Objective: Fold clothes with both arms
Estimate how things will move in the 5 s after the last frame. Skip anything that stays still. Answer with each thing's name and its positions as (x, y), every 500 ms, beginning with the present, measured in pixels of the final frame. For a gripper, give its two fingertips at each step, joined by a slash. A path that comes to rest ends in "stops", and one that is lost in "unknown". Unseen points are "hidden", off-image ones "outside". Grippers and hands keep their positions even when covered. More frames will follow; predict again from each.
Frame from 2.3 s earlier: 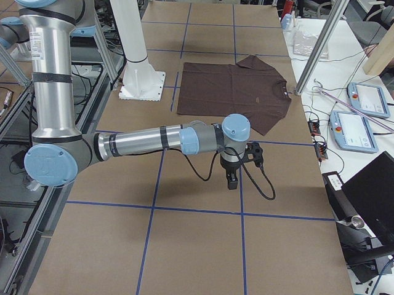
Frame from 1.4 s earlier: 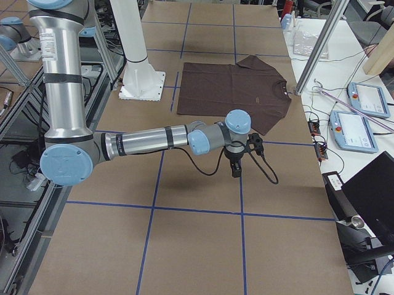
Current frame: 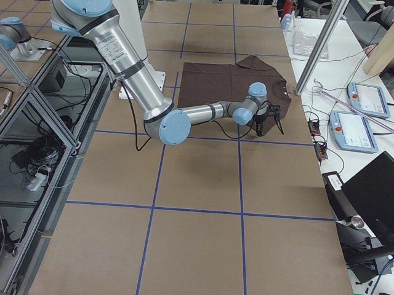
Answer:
robot's right gripper: (261, 126)/(260, 136) (261, 130)/(260, 138) (261, 131)/(260, 136) (261, 128)/(261, 129) (262, 128)/(261, 131) (263, 129)/(262, 138) (264, 130)/(263, 137) (264, 131)/(263, 138) (264, 133)/(264, 134) (266, 117)/(266, 117) (259, 106)/(259, 106)

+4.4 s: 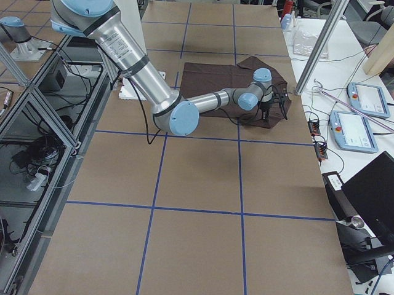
robot's left gripper: outside/(217, 1) outside/(217, 1) outside/(217, 0) outside outside (232, 12)/(231, 14) (239, 37)/(242, 42) (248, 48)/(250, 54) (251, 52)/(253, 57) stops
robot's right gripper: (266, 121)/(266, 122) (261, 106)/(260, 107) (260, 107)/(260, 107) (263, 106)/(263, 106) (264, 102)/(262, 107) (256, 96)/(252, 108) (238, 97)/(234, 111) (232, 101)/(228, 115) (232, 103)/(228, 117) stops

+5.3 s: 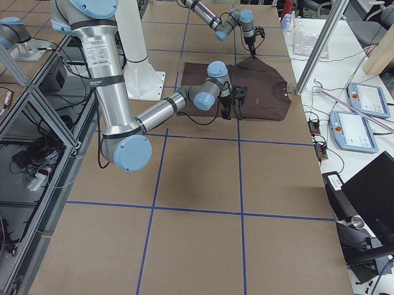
robot's left gripper: (251, 54)/(252, 58) (251, 55)/(252, 59) (251, 55)/(252, 59) (251, 56)/(252, 58) (253, 57)/(253, 58) (253, 59)/(253, 59) (253, 66)/(253, 67) (255, 68)/(255, 68) (257, 69)/(257, 69) (255, 66)/(258, 69) (241, 62)/(244, 65)
robot's right gripper: (234, 105)/(229, 119) (234, 106)/(230, 119) (234, 105)/(229, 119) (234, 105)/(230, 119) (234, 105)/(230, 119) (234, 105)/(230, 118) (234, 106)/(230, 120) (234, 107)/(229, 121) (234, 107)/(230, 120) (233, 104)/(229, 118) (216, 98)/(209, 112)

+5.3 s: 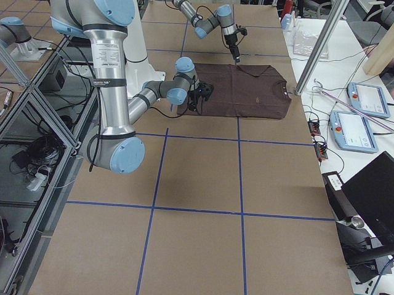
robot's left gripper: (231, 60)/(234, 62) (226, 62)/(229, 64) (225, 63)/(228, 65) (225, 63)/(228, 65) (225, 63)/(228, 65) (225, 62)/(228, 65) (220, 61)/(223, 63) (195, 59)/(198, 62) (185, 60)/(189, 63) stops
robot's right gripper: (196, 100)/(189, 112) (183, 106)/(175, 116) (182, 108)/(174, 117) (181, 108)/(174, 116) (180, 110)/(175, 116) (177, 112)/(177, 113) (178, 107)/(178, 107) stops

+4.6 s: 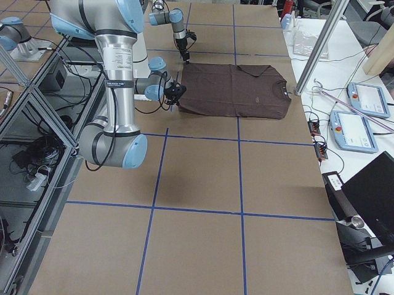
dark brown T-shirt: (233, 91) (232, 90) (230, 89) (230, 89) (230, 90) (230, 90) (235, 90) (242, 90) stops
robot's left gripper: (185, 62)/(187, 65) (185, 63)/(187, 65) (185, 62)/(185, 62) (174, 58)/(174, 58) (173, 55)/(173, 55) (201, 52)/(202, 52) (232, 53)/(232, 53) (245, 53)/(245, 53) (248, 58)/(248, 58) stops
robot's right gripper: (178, 105)/(178, 105) (178, 105)/(178, 105) (178, 104)/(178, 105) (166, 101)/(166, 101) (167, 94)/(167, 94) (201, 92)/(201, 93) (240, 99)/(240, 99) (257, 105)/(256, 105) (261, 104)/(261, 105) (262, 105)/(262, 106) (253, 99)/(246, 106)

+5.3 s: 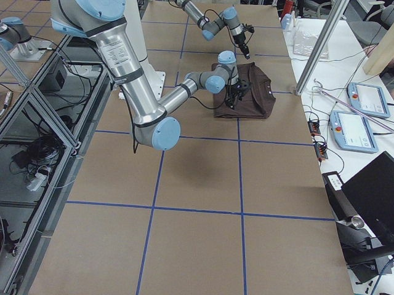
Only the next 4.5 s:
robot's right gripper: (234, 102)/(227, 110) (222, 109)/(214, 116) (221, 113)/(214, 119) (219, 114)/(215, 118) (216, 112)/(216, 112) (218, 111)/(217, 112) (223, 111)/(217, 116) (223, 113)/(217, 118) (221, 115)/(218, 117) (218, 113)/(218, 113)

